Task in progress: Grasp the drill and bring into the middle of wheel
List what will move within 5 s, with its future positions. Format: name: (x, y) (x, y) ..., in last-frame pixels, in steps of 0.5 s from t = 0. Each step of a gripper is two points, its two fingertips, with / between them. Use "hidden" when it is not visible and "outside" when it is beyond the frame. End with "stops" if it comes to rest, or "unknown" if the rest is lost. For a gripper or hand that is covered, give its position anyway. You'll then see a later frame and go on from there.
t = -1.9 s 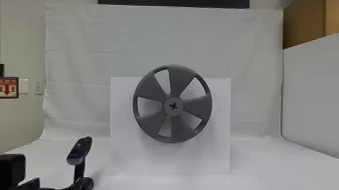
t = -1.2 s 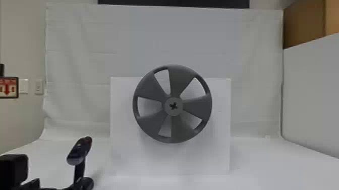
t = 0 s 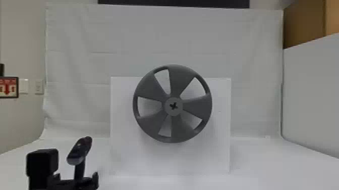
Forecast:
dark blue cordless drill: (81, 163) (81, 163) (81, 163) (81, 163) (81, 163) (80, 163) (80, 163) (79, 163) (73, 160) (61, 151) (68, 134)
robot's left gripper: (63, 176)/(97, 175) (67, 171)/(99, 170) (68, 171)/(100, 170) (67, 171)/(98, 170) (65, 170)/(96, 169) (73, 170)/(93, 169) (79, 170)/(87, 170) (77, 170)/(85, 169) (71, 166)/(79, 166) (61, 156)/(70, 156) (70, 138)/(80, 139)

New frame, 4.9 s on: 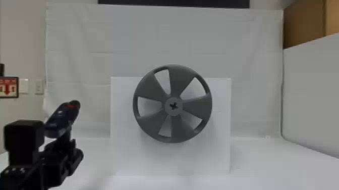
dark blue cordless drill: (63, 135) (89, 130) (110, 128) (129, 128) (144, 133) (154, 136) (161, 135) stops
robot's left gripper: (66, 141)/(75, 141) (91, 136)/(100, 137) (117, 133)/(126, 135) (131, 133)/(140, 135) (145, 139)/(154, 141) (155, 141)/(163, 143) (161, 141)/(169, 143) stops

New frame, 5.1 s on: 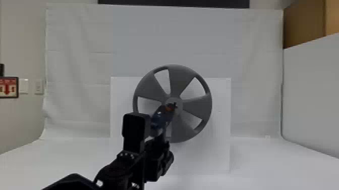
dark blue cordless drill: (162, 136) (162, 136) (161, 136) (161, 136) (150, 139) (139, 142) (129, 145) (122, 155) (115, 165) (114, 167) (114, 168)
robot's left gripper: (160, 142)/(168, 143) (160, 142)/(168, 144) (160, 142)/(167, 143) (160, 142)/(167, 143) (160, 142)/(168, 144) (153, 142)/(160, 143) (131, 149)/(138, 150) (121, 163)/(128, 164) (116, 172)/(124, 172) (115, 174)/(122, 174) (115, 176)/(122, 176)

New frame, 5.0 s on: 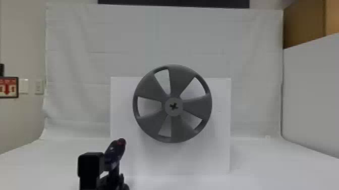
robot's left gripper: (115, 176)/(122, 176) (105, 178)/(128, 178) (95, 180)/(129, 179) (97, 175)/(127, 179) (81, 175)/(107, 181) (60, 173)/(87, 179) (34, 171)/(66, 171) (23, 162)/(60, 161) (30, 157)/(66, 159) (29, 161)/(65, 163) (31, 162)/(67, 164)

